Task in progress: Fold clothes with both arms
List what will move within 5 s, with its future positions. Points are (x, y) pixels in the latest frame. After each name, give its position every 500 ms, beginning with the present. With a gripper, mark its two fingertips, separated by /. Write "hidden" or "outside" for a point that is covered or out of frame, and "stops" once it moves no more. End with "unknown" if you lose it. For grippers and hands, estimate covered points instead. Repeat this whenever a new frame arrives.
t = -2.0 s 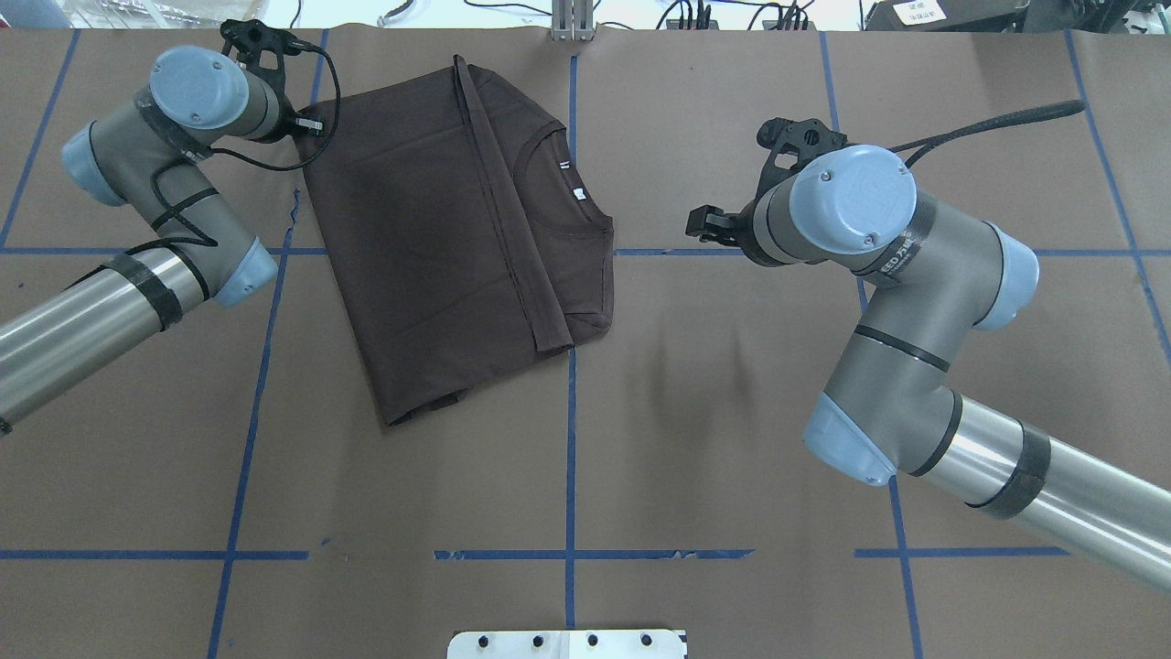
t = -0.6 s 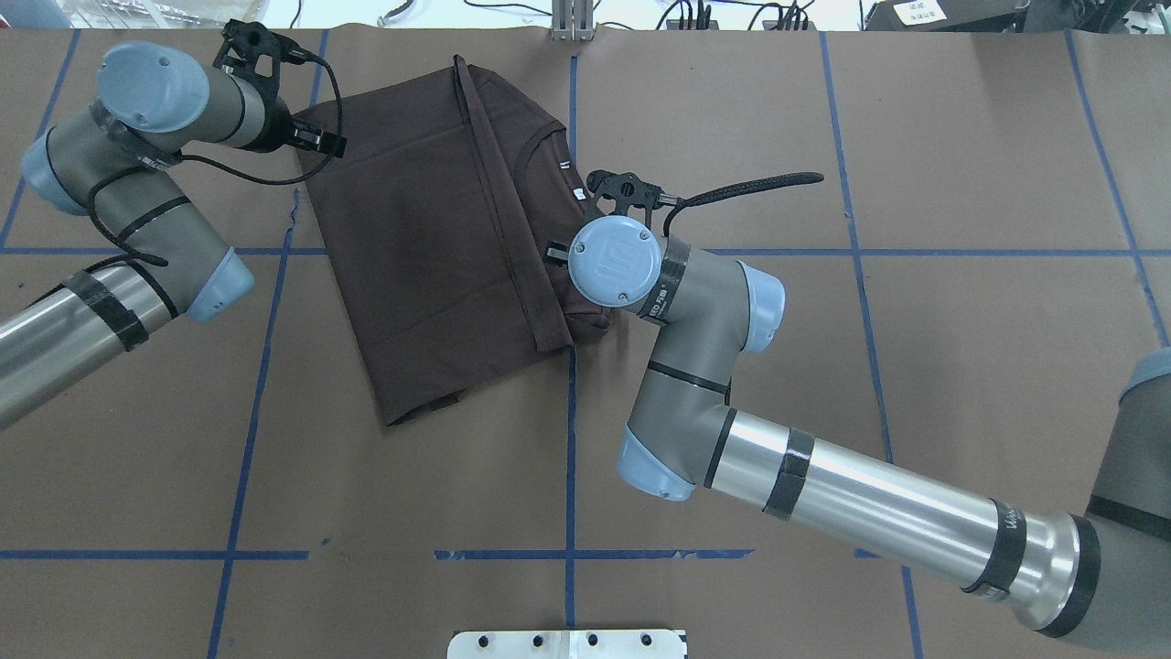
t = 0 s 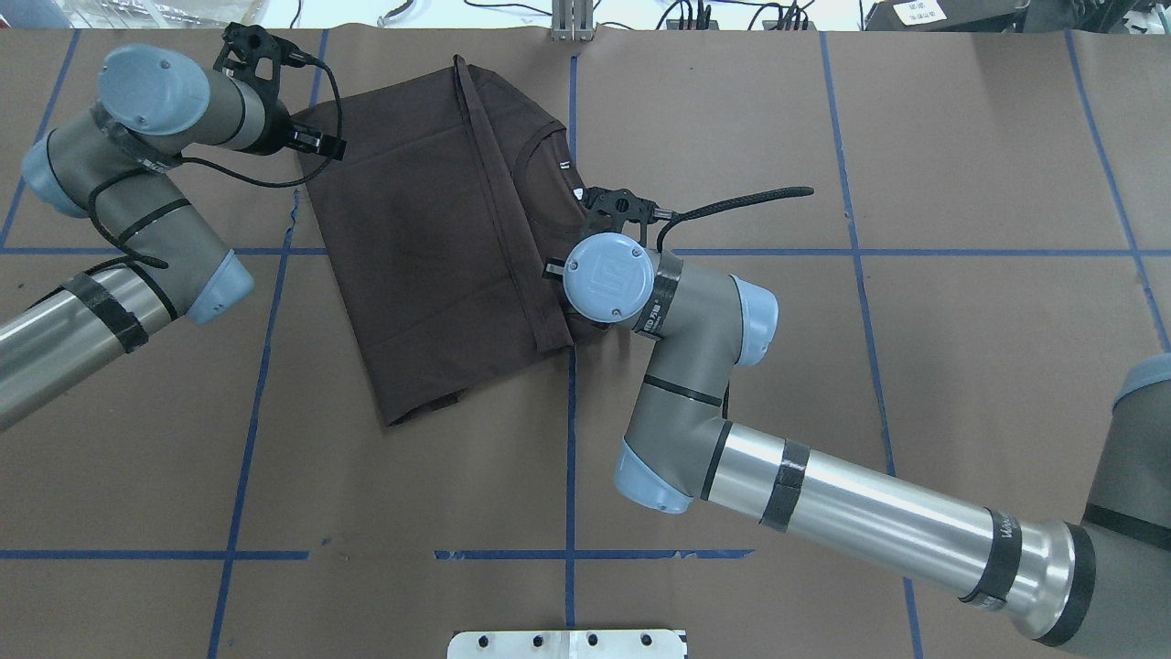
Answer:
dark brown T-shirt: (457, 234) (457, 234) (462, 239) (478, 254) (528, 299) (567, 341) (576, 355) stops
robot's left gripper: (280, 128)/(338, 149) (281, 130)/(339, 151) (287, 136)/(345, 156) (292, 139)/(350, 159) (312, 148)/(369, 166) (322, 155)/(379, 172) (330, 163)/(387, 180) (335, 167)/(391, 184) (335, 172)/(392, 188) stops
robot's right gripper: (579, 278)/(617, 288) (587, 280)/(612, 287) (595, 281)/(600, 283) (608, 288)/(609, 289) (673, 376)/(674, 376) (705, 451)/(707, 451) (701, 477)/(710, 478) (656, 501)/(709, 498) (612, 509)/(681, 483) (619, 516)/(668, 489) (613, 533)/(658, 506)

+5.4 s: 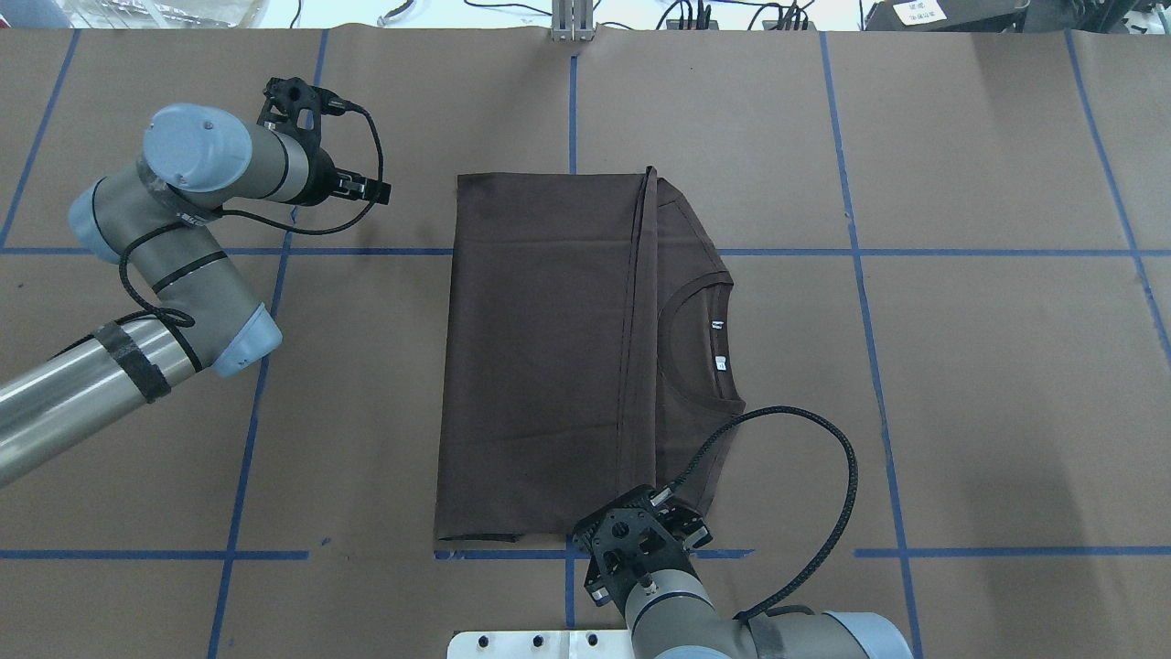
dark brown T-shirt: (576, 355) (576, 355) (576, 355) (576, 355) (576, 355) (576, 355) (576, 355) (576, 355) (585, 362) (592, 372) (593, 373)
robot's right gripper: (616, 534)/(654, 511) (629, 515)/(635, 512) (630, 510)/(633, 508) (629, 509)/(632, 507) (624, 509)/(631, 505) (619, 510)/(628, 505) (622, 506)/(623, 505) (647, 491)/(648, 491) (695, 511)/(696, 511) (702, 542)/(705, 542) (666, 546)/(726, 545)

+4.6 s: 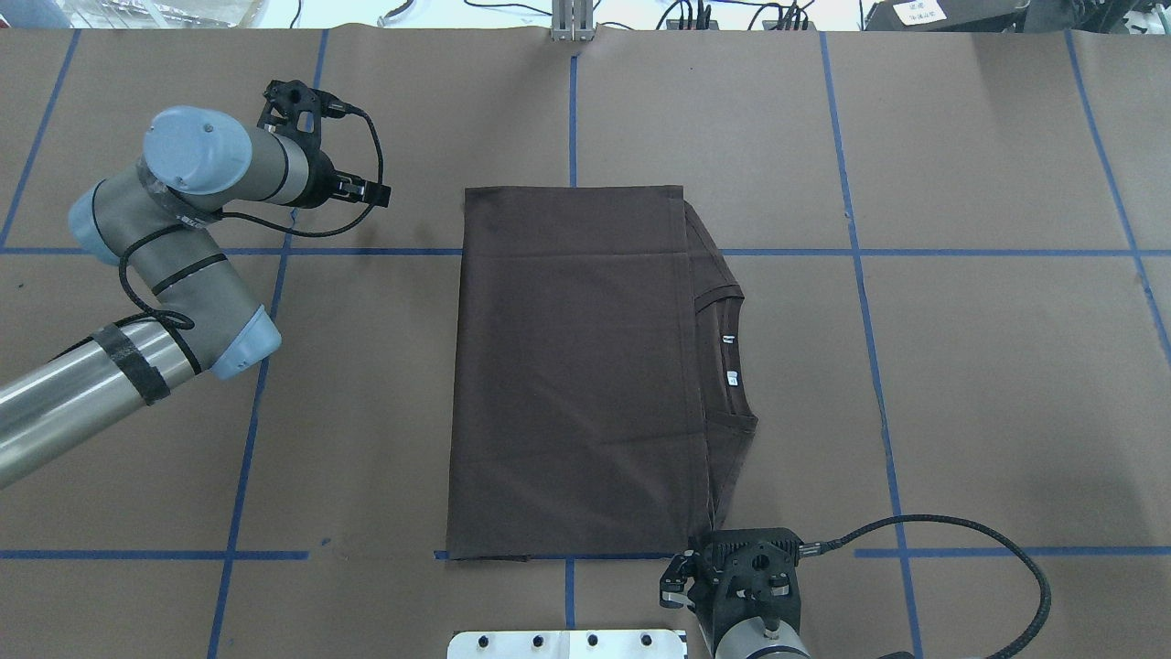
robot's left gripper: (327, 182)/(384, 197) (342, 184)/(400, 196) (371, 276)/(432, 277) (402, 425)/(459, 407) (431, 515)/(466, 494) (438, 549)/(473, 528) (441, 555)/(473, 536) (445, 558)/(474, 541) (448, 560)/(474, 545) (457, 561)/(476, 550) (458, 561)/(476, 550)
robot's right gripper: (697, 543)/(708, 542) (661, 546)/(732, 545) (687, 525)/(760, 530) (701, 483)/(769, 502) (702, 471)/(769, 493) stops

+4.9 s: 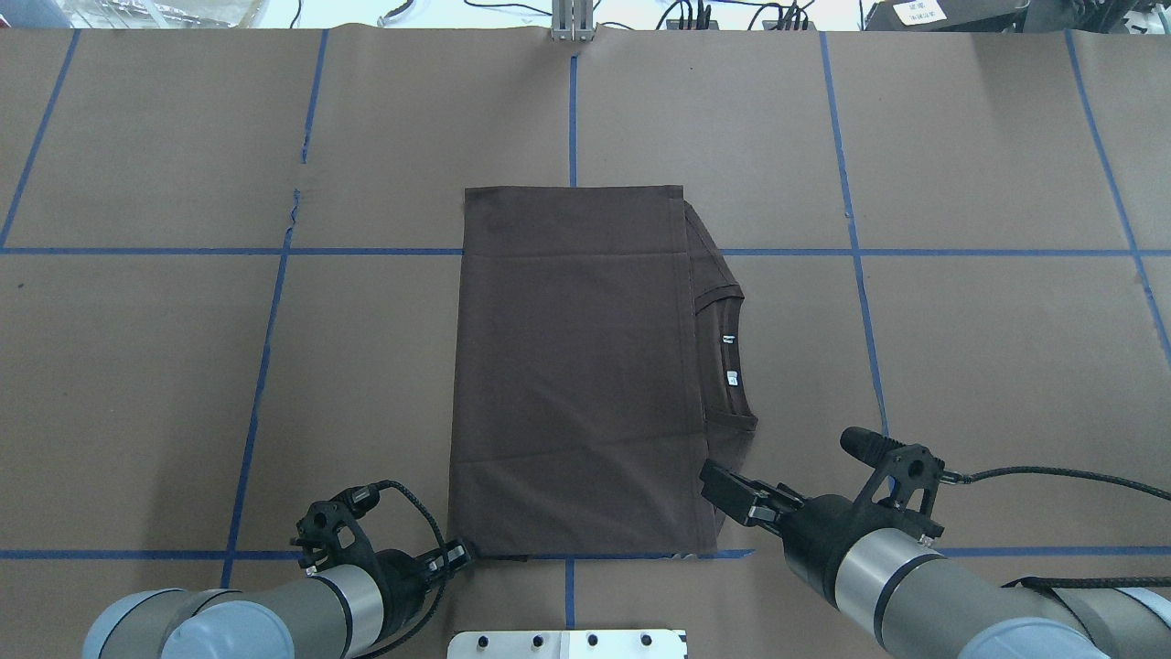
robot's right gripper: (707, 468)/(774, 490) (708, 468)/(775, 490) (708, 468)/(775, 490) (708, 468)/(775, 490) (706, 467)/(771, 492) (702, 470)/(765, 503) (694, 478)/(749, 507) (687, 485)/(737, 510) (698, 508)/(744, 530) (694, 517)/(735, 536) (693, 518)/(732, 536)

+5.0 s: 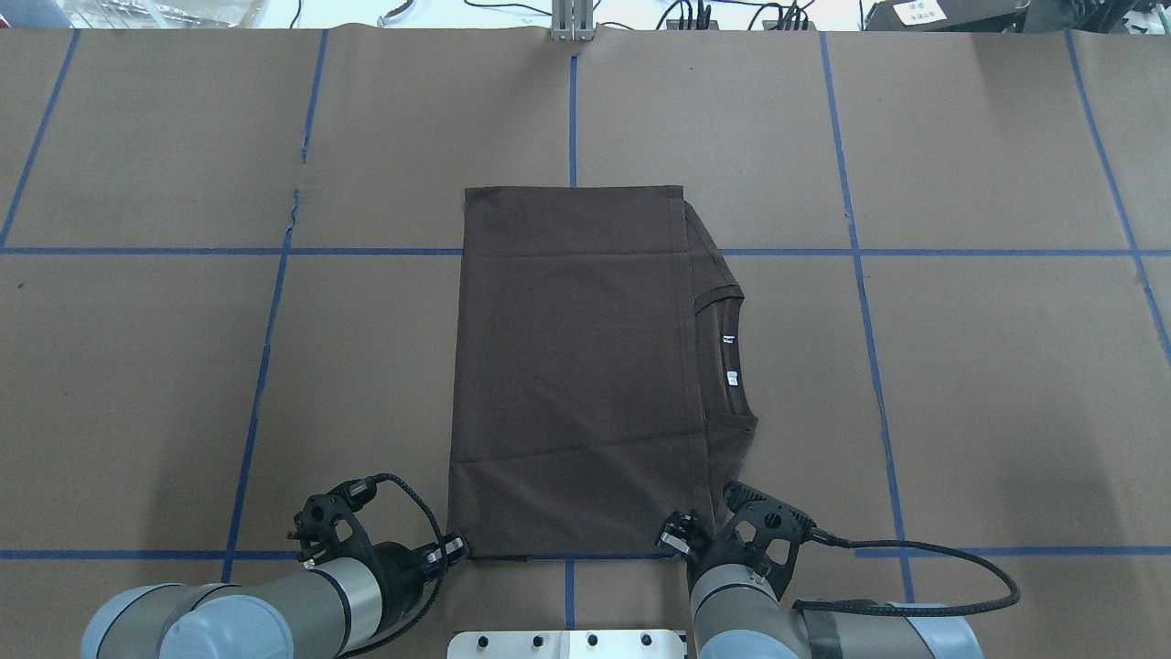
dark brown T-shirt: (593, 373) (593, 373) (593, 373) (593, 373) (593, 373) (593, 373) (593, 373) (587, 405) (581, 430) (579, 412) (577, 393)
robot's left gripper: (464, 547)/(465, 547) (464, 547)/(465, 546) (464, 546)/(465, 546) (464, 546)/(465, 546) (464, 546)/(465, 546) (465, 546)/(466, 545) (466, 544)/(467, 543) (468, 554)/(469, 553) (428, 579)/(430, 579) (437, 483)/(438, 482) (438, 370)/(439, 369)
robot's right gripper: (693, 518)/(732, 536) (695, 518)/(730, 535) (696, 521)/(728, 536) (696, 523)/(728, 537) (697, 523)/(726, 536) (696, 519)/(717, 529) (703, 519)/(707, 521) (703, 504)/(707, 505) (727, 522)/(731, 524) (699, 457)/(703, 459) (658, 363)/(661, 364)

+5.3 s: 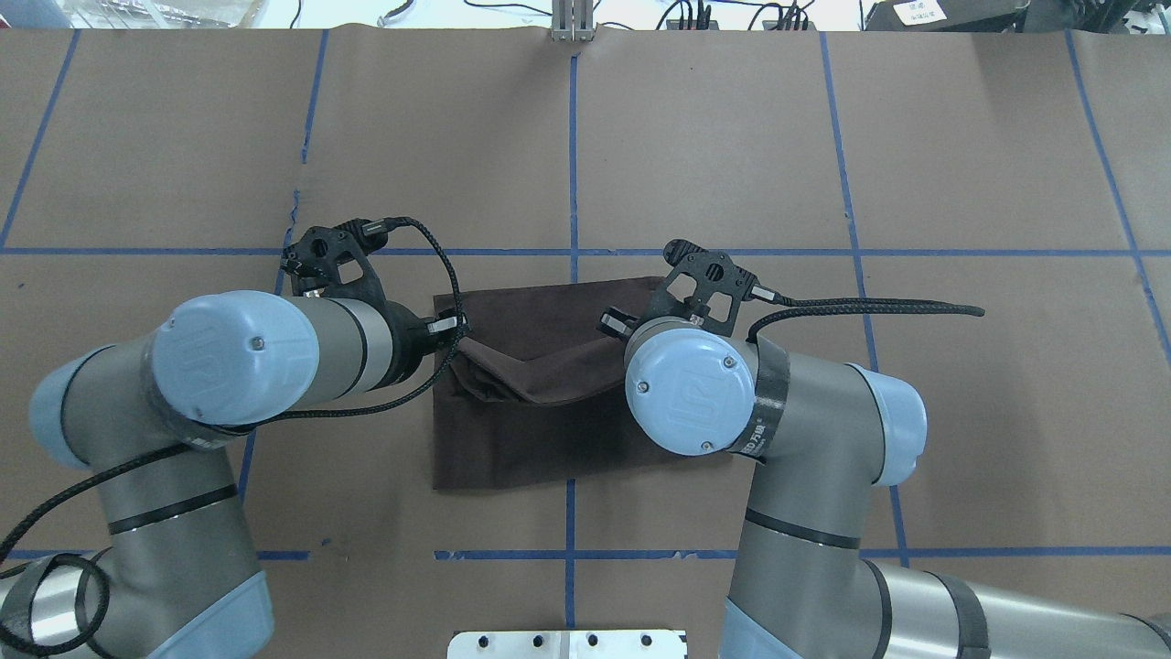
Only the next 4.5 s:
dark brown T-shirt: (576, 383) (575, 379) (573, 375) (571, 359) stops
robot's left gripper: (443, 338)/(444, 338) (441, 313)/(443, 312) (437, 303)/(438, 303) (432, 284)/(433, 284) (412, 272)/(447, 267) (387, 268)/(453, 265) (388, 270)/(454, 266) (393, 275)/(459, 272) (422, 294)/(486, 289) (434, 300)/(497, 296)
robot's right gripper: (651, 335)/(654, 337) (657, 317)/(660, 319) (647, 308)/(650, 310) (656, 295)/(658, 297) (630, 278)/(660, 288) (592, 285)/(657, 305) (617, 275)/(680, 284) (666, 227)/(729, 229) (666, 185)/(735, 190) (670, 185)/(739, 190)

